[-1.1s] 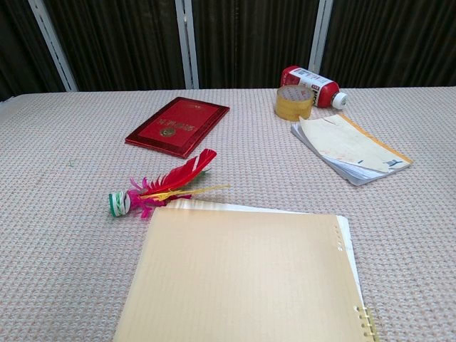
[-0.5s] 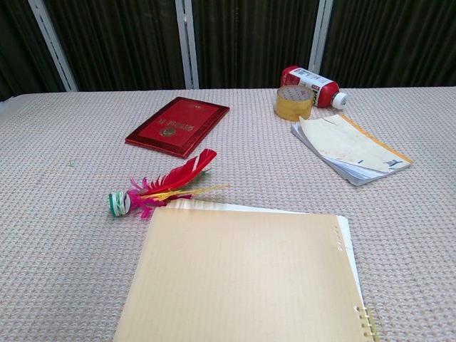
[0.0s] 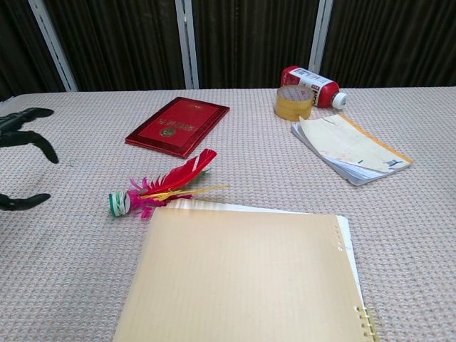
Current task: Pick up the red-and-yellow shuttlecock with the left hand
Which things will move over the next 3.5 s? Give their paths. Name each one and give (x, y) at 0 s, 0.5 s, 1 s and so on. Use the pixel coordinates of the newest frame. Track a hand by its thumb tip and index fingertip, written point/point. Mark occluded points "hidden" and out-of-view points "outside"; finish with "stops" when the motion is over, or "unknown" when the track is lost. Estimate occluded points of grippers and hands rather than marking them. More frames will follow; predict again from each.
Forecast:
red-and-yellow feather shuttlecock: (163, 187) (163, 187) (163, 187) (162, 186) (159, 183) (116, 182) (107, 202) (78, 217)
left five-fingered robot hand: (49, 196)/(56, 162) (154, 206)/(158, 176) (194, 204)/(197, 179) (204, 197)/(205, 181) (199, 181)/(198, 175) (134, 148)/(131, 143) (110, 180)/(108, 169) (90, 217)/(109, 147)

